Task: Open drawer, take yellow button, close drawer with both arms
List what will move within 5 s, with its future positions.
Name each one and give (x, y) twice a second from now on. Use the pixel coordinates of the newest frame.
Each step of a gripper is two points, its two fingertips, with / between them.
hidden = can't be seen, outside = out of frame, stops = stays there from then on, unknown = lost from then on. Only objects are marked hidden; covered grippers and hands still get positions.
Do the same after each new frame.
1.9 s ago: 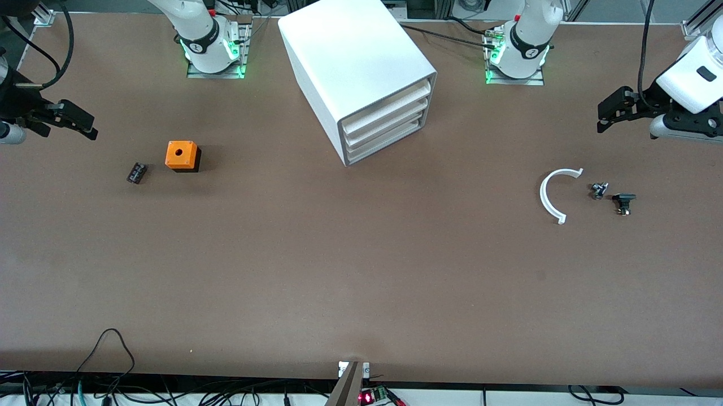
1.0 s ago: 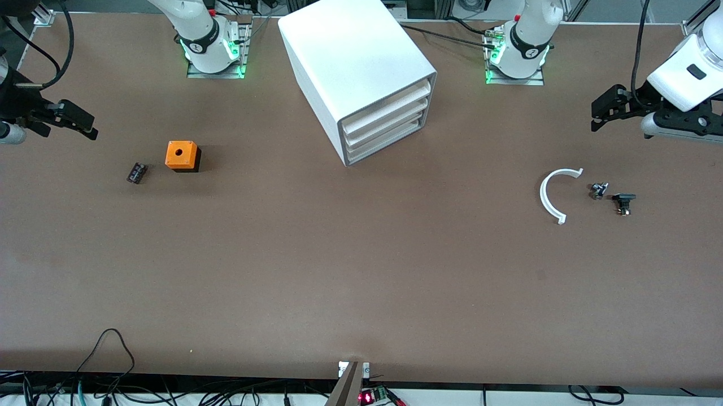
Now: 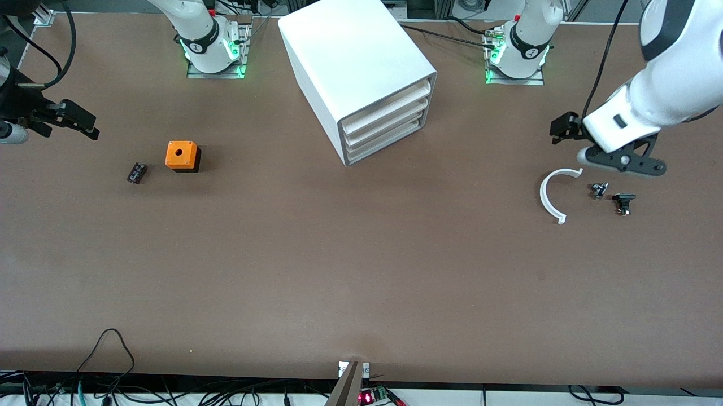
white top drawer: (367, 71) (367, 71) (367, 71) (367, 71) (377, 87) (389, 105) (403, 129) stops
yellow button with black body: hidden hidden hidden hidden hidden (394, 121) (410, 144) stops
robot's left gripper: (556, 139)/(599, 148) (514, 138)/(548, 148) (439, 119)/(460, 124) (405, 102)/(423, 107) (399, 96)/(410, 99) (419, 123)/(423, 123) (437, 149)/(443, 150) (475, 172)/(490, 174) (536, 184)/(553, 186) (600, 158)/(629, 161) (599, 155)/(636, 148)
robot's right gripper: (51, 133)/(95, 136) (52, 134)/(96, 136) (53, 134)/(97, 137) (54, 135)/(97, 138) (54, 135)/(98, 138) (52, 136)/(96, 138) (51, 138)/(95, 140) (71, 152)/(113, 154) (135, 158)/(177, 153) (190, 172)/(230, 160) (282, 173)/(314, 148)

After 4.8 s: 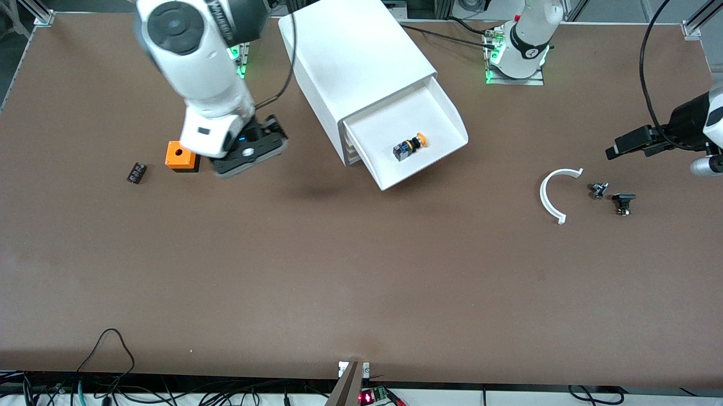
yellow button with black body: (409, 147) (409, 147) (409, 147) (409, 147) (409, 147) (409, 147) (410, 145) (413, 141) (417, 135) (421, 137) (389, 174)
robot's left gripper: (608, 155)/(643, 152) (593, 152)/(633, 145) (590, 155)/(634, 150) (595, 153)/(640, 150) (604, 152)/(649, 147) (602, 151)/(650, 147) (606, 151)/(654, 147) (609, 153)/(656, 147) (609, 153)/(656, 147) (609, 153)/(656, 147) (605, 162)/(651, 156)
robot's right gripper: (239, 172)/(277, 154) (334, 171)/(356, 141) (376, 162)/(382, 128) (387, 156)/(383, 123) (397, 168)/(393, 135) (403, 164)/(398, 132) (404, 161)/(399, 135) (407, 153)/(404, 139) (412, 146)/(410, 135) (422, 143)/(422, 131) (384, 182)/(390, 171)

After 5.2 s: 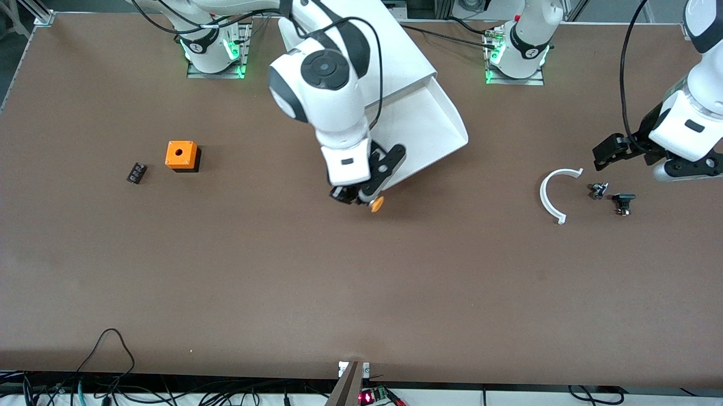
white top drawer: (403, 129) (400, 124) (397, 120) (389, 108) (371, 77) (367, 71) stops
yellow button with black body: (366, 200) (294, 210) (221, 220) (159, 227) (167, 217) stops
robot's left gripper: (597, 167)/(643, 162) (525, 200)/(561, 190) (459, 196)/(487, 183) (409, 157)/(438, 149) (383, 123)/(413, 120) (386, 126)/(416, 122) (460, 178)/(489, 166) (563, 163)/(602, 155) (615, 143)/(659, 137) (614, 140)/(660, 140) (612, 137)/(658, 138)
robot's right gripper: (355, 205)/(364, 196) (284, 230)/(297, 226) (196, 233)/(209, 232) (150, 227)/(162, 225) (163, 214)/(175, 212) (153, 211)/(183, 209) (136, 204)/(172, 205) (95, 173)/(139, 176) (10, 159)/(58, 168) (15, 152)/(63, 158) (17, 139)/(65, 144)

